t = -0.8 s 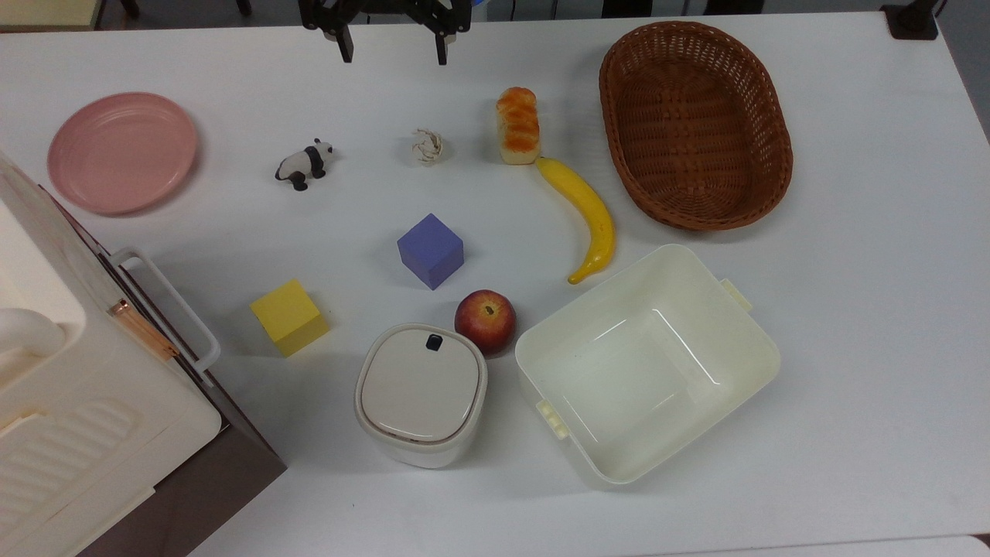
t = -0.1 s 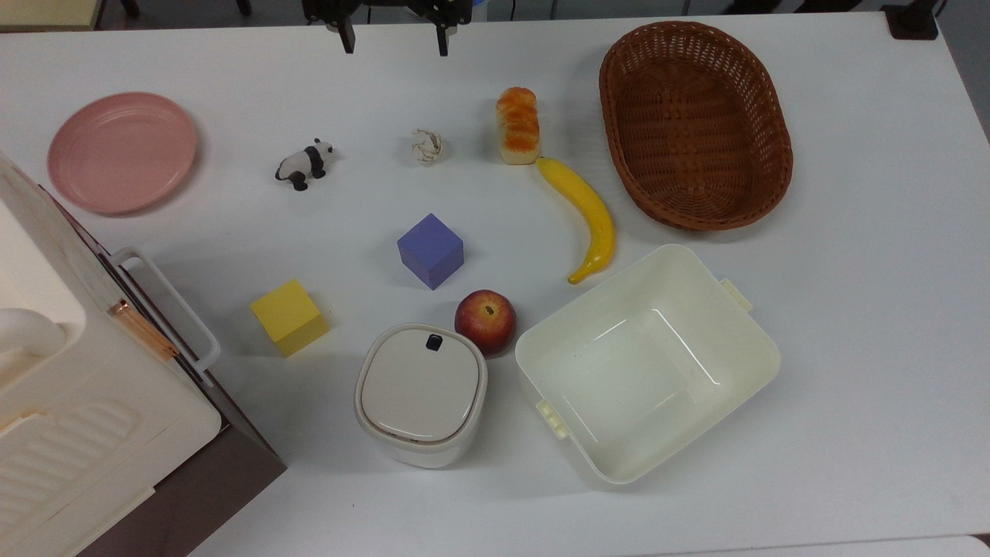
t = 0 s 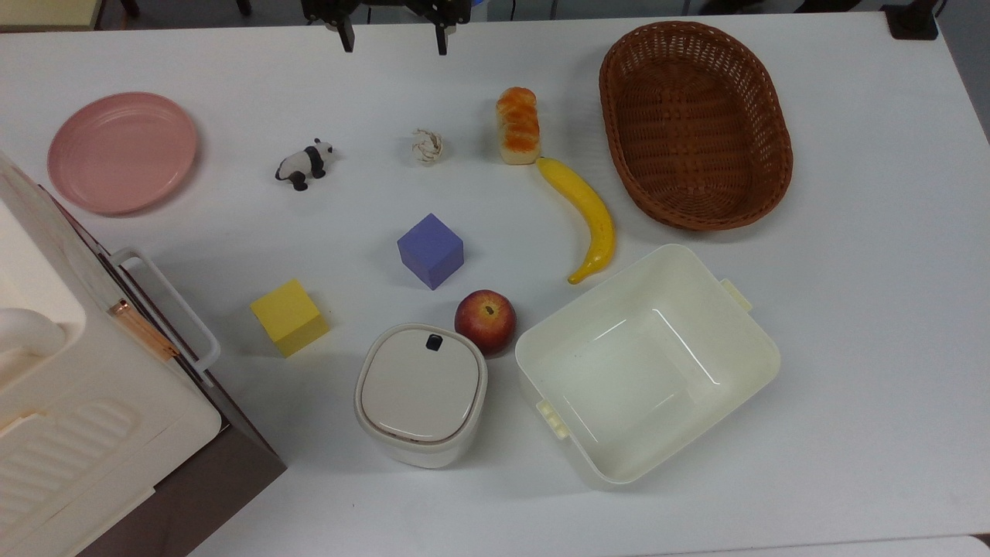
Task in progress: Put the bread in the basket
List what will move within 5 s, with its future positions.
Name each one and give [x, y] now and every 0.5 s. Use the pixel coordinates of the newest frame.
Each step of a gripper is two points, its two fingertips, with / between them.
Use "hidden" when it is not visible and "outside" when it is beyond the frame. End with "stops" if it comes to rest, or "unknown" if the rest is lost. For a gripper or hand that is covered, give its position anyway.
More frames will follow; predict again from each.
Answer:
gripper: [355, 46]/[439, 49] [359, 34]/[441, 36] [398, 24]/[476, 23] [439, 40]/[510, 39] [457, 67]/[523, 64] [476, 99]/[539, 96] [483, 109]/[544, 105] [483, 124]/[542, 120] [493, 129]/[538, 125] [513, 135]/[523, 134] [513, 120]/[521, 120]

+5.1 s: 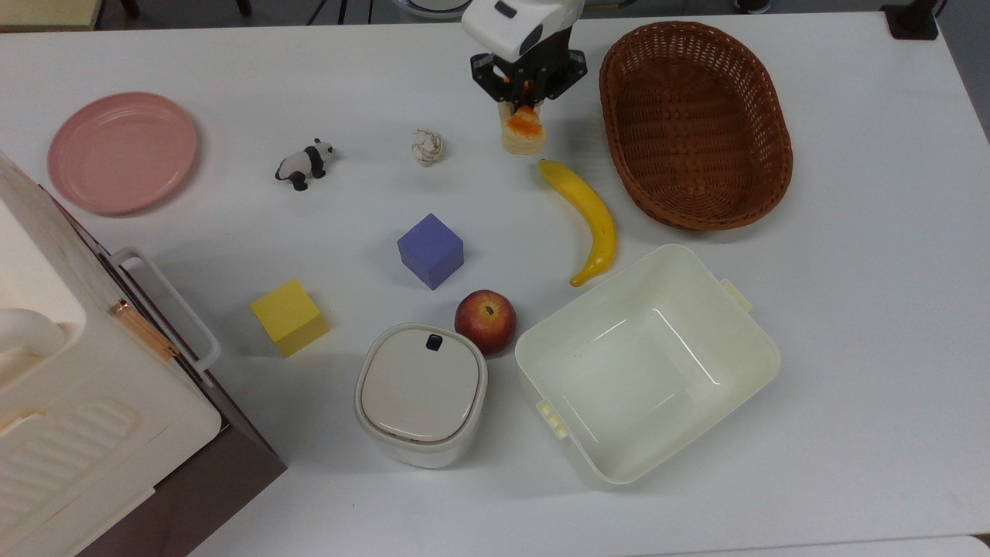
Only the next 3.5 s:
small bread loaf: [521, 113] [601, 93] [657, 99] [658, 132] [714, 158] [736, 158] stops
gripper: [516, 116]/[525, 115] [603, 94]/[611, 93] [656, 102]/[664, 101] [684, 107]/[693, 104] [660, 106]/[720, 94] [617, 82]/[683, 80] [464, 13]/[545, 23] outside

